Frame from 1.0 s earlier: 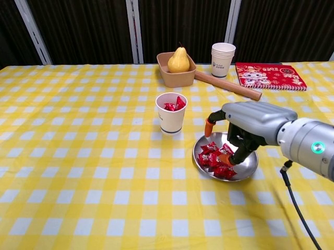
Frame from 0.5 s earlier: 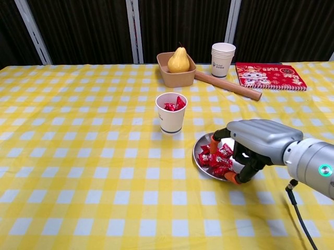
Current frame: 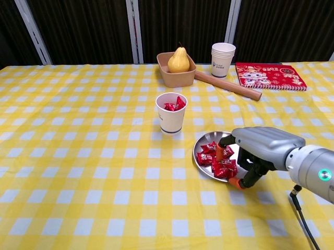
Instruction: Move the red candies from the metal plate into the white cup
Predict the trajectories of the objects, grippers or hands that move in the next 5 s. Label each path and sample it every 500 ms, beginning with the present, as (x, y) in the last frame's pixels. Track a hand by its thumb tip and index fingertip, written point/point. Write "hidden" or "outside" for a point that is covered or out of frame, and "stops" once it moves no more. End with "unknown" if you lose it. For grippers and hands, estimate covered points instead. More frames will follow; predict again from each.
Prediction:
red wrapped candy: (225, 172) (226, 170) (218, 143) (190, 95) (173, 94) (168, 99) (169, 102) stops
red wrapped candy: (209, 148) (212, 147) (212, 147) (212, 147) (212, 147) (212, 147) (212, 147) (212, 147) (213, 147) (214, 147) (219, 150)
red wrapped candy: (219, 157) (221, 156) (221, 156) (221, 156) (221, 156) (221, 156) (221, 156) (221, 156) (221, 156) (222, 156) (226, 157)
five-fingered robot hand: (229, 180)/(219, 160) (225, 174)/(222, 164) (219, 148)/(216, 140) (190, 100)/(189, 91) (173, 98)/(172, 90) (170, 100)/(166, 91) (182, 99)/(174, 86) (205, 123)/(195, 107) (216, 157)/(206, 139) (216, 160)/(208, 143) (219, 161)/(212, 149)

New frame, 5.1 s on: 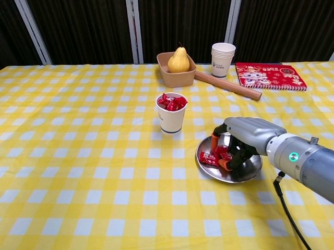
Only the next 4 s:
red wrapped candy: (220, 151) (225, 151) (214, 124) (185, 106) (174, 101) (168, 100) stops
red wrapped candy: (227, 157) (239, 166) stops
five-fingered robot hand: (219, 161)/(213, 151) (222, 157)/(219, 153) (210, 131)/(209, 128) (182, 113)/(179, 108) (170, 108)/(168, 103) (165, 107)/(161, 101) (163, 105)/(153, 76) (201, 102)/(186, 59) (230, 101)/(212, 51)

